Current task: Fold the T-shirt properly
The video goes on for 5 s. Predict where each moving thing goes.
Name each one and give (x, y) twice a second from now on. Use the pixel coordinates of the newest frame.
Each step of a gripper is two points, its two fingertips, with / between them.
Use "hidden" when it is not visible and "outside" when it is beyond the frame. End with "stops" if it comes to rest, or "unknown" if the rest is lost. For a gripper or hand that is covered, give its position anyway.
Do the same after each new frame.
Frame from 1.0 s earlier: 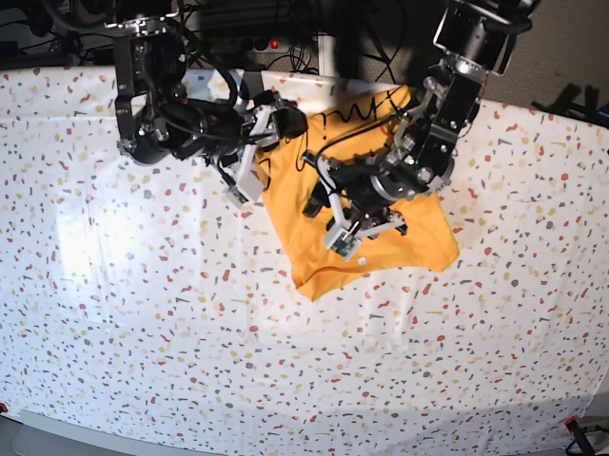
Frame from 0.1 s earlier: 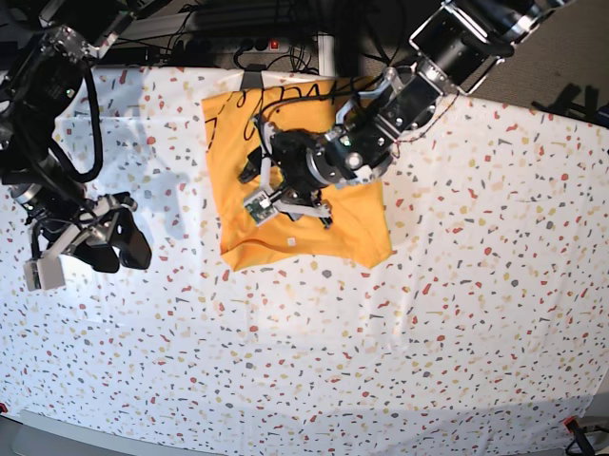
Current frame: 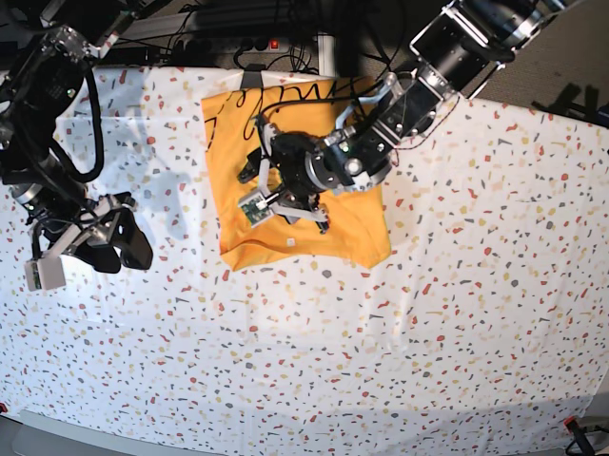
orange T-shirt: (295, 175) (291, 181) (290, 184) (289, 192) (285, 208) (284, 216) stops
robot's left gripper: (257, 190)/(245, 168) (259, 255)/(246, 233) (330, 288)/(310, 270) (329, 193)/(310, 175) (322, 211)/(308, 192) (317, 219)/(303, 199) (318, 284)/(299, 266) (471, 308)/(447, 298) (548, 204)/(523, 197) (547, 76)/(523, 68) outside
robot's right gripper: (147, 271)/(118, 281) (147, 274)/(118, 284) (147, 273)/(118, 283) (147, 273)/(118, 283) (147, 276)/(118, 286) (146, 281)/(117, 291) (146, 280)/(117, 290) (140, 277)/(111, 288) (163, 160)/(135, 176) (205, 9)/(177, 27) outside

